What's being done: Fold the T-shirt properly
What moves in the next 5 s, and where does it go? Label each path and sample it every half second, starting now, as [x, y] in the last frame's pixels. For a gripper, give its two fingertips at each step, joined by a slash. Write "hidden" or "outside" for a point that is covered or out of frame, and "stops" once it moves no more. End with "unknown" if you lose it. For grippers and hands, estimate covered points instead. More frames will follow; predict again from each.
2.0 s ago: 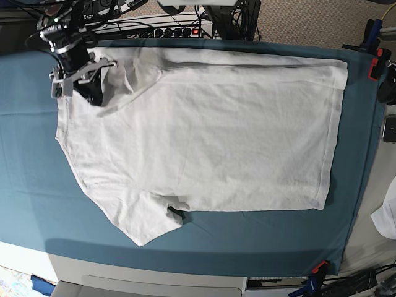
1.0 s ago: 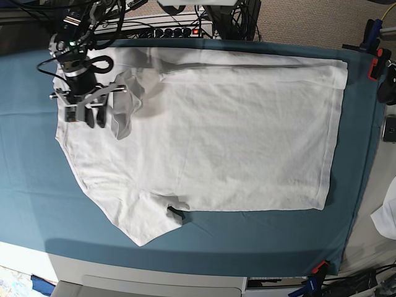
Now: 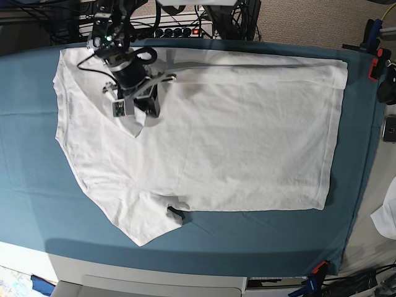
robot's left gripper: [390, 104]/[383, 102] [391, 107]/[384, 104] [392, 107]/[385, 105] [393, 109]/[386, 107] [392, 130]/[384, 127] [339, 182]/[329, 179] [349, 213]/[342, 216] [347, 190]/[340, 195] [320, 195]/[313, 201] [319, 201]/[311, 206] [320, 202]/[312, 207]
robot's right gripper: [160, 111]/[160, 111] [102, 123]/[101, 123] [58, 109]/[58, 109] [62, 109]/[62, 109] [62, 110]/[62, 109] [83, 131]/[82, 131] [103, 144]/[100, 144] [128, 166]/[121, 166] stops

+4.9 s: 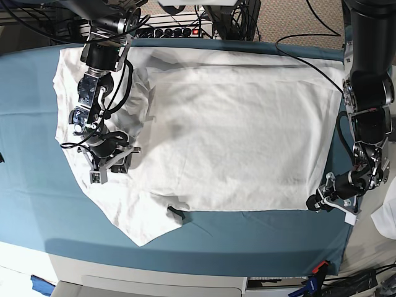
white T-shirt: [196, 135] [196, 135] [197, 134] [198, 134] [198, 134] [199, 134] [199, 132] [196, 122] [195, 114] [194, 108] [194, 104]
robot's left gripper: [320, 205]/[312, 210] [313, 198]/[312, 199] [319, 197]/[318, 198] [318, 198]/[317, 198] [318, 198]/[317, 198] [318, 199]/[317, 199] [318, 199]/[317, 200] [329, 178]/[328, 179] [332, 162]/[331, 162] [332, 148]/[332, 148] [338, 142]/[338, 142]
robot's right gripper: [130, 165]/[123, 165] [126, 166]/[119, 166] [80, 178]/[66, 176] [97, 187]/[83, 182] [98, 189]/[85, 183] [97, 185]/[95, 185] [92, 173]/[90, 173] [82, 161]/[80, 161] [81, 141]/[79, 141] [80, 127]/[78, 127] [82, 114]/[80, 114]

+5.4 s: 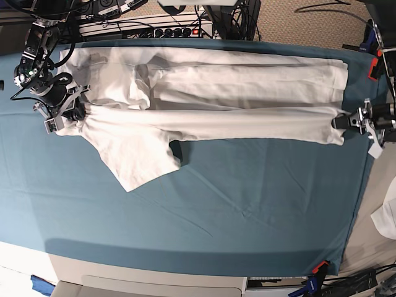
robot's left gripper: [337, 128]/[336, 128] [337, 125]/[336, 125] [344, 125]/[340, 127] [352, 124]/[347, 126] [358, 141]/[353, 142] [363, 150]/[358, 150] stops
robot's right gripper: [82, 111]/[80, 111] [82, 106]/[81, 107] [84, 102]/[75, 105] [72, 109]/[62, 112] [61, 120]/[51, 123] [68, 157]/[58, 157] [105, 183]/[95, 178] [130, 178]/[118, 177] [141, 173]/[139, 173] [147, 171]/[145, 172] [168, 106]/[166, 107]

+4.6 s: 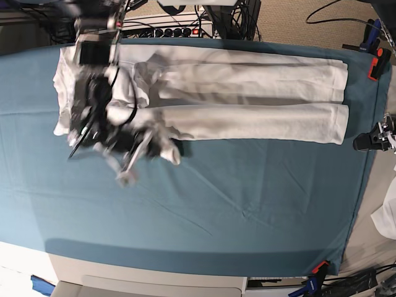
white T-shirt: [197, 96] [198, 95] [199, 93] [199, 93] [199, 93] [199, 93] [199, 93] [199, 93] [199, 93] [195, 93] [185, 93]
robot's left gripper: [363, 150]/[358, 151] [363, 151]/[358, 151] [363, 151]/[358, 152] [363, 151]/[358, 152] [364, 149]/[359, 149] [364, 109]/[358, 110] [352, 111]/[346, 113] [343, 111]/[336, 111] [335, 112]/[334, 112] [312, 119]/[311, 119] [276, 128]/[275, 127]
robot's right gripper: [161, 144]/[160, 145] [170, 96]/[169, 97] [176, 84]/[174, 85] [188, 67]/[180, 73] [181, 80]/[171, 89] [95, 105]/[84, 107] [92, 106]/[81, 108] [92, 107]/[80, 109] [92, 107]/[80, 109] [72, 106]/[61, 106] [70, 104]/[60, 102]

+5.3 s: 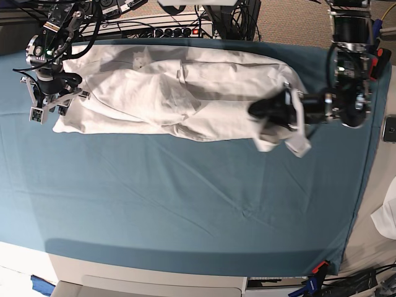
white T-shirt: [179, 93] [158, 93] [151, 92] [148, 93] stops
robot's left gripper: [249, 114]/[248, 112] [195, 111]/[194, 109] [168, 111]/[167, 109] [147, 103]/[147, 101] [151, 110]/[145, 95] [247, 151]/[246, 151] [250, 123]/[250, 123] [205, 114]/[205, 114] [203, 115]/[202, 115] [199, 117]/[199, 117] [205, 116]/[204, 116]

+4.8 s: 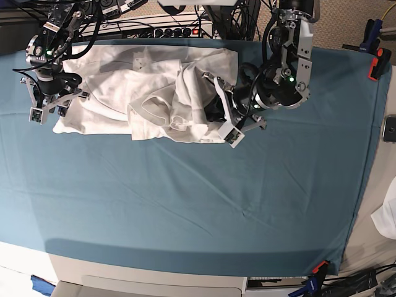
robot's left gripper: [205, 119]/[205, 118] [176, 101]/[175, 101] [146, 75]/[146, 74] [138, 74]/[138, 74] [176, 112]/[175, 112] [161, 97]/[160, 96] [131, 69]/[131, 68] [124, 81]/[123, 80] [162, 91]/[162, 91] [177, 103]/[177, 103] [188, 99]/[188, 99]
robot's right gripper: [68, 108]/[59, 106] [69, 109]/[59, 106] [69, 109]/[59, 106] [69, 109]/[59, 106] [70, 110]/[60, 107] [70, 110]/[60, 107] [70, 111]/[60, 108] [75, 110]/[65, 108] [119, 120]/[118, 120] [137, 107]/[137, 107] [129, 117]/[128, 117]

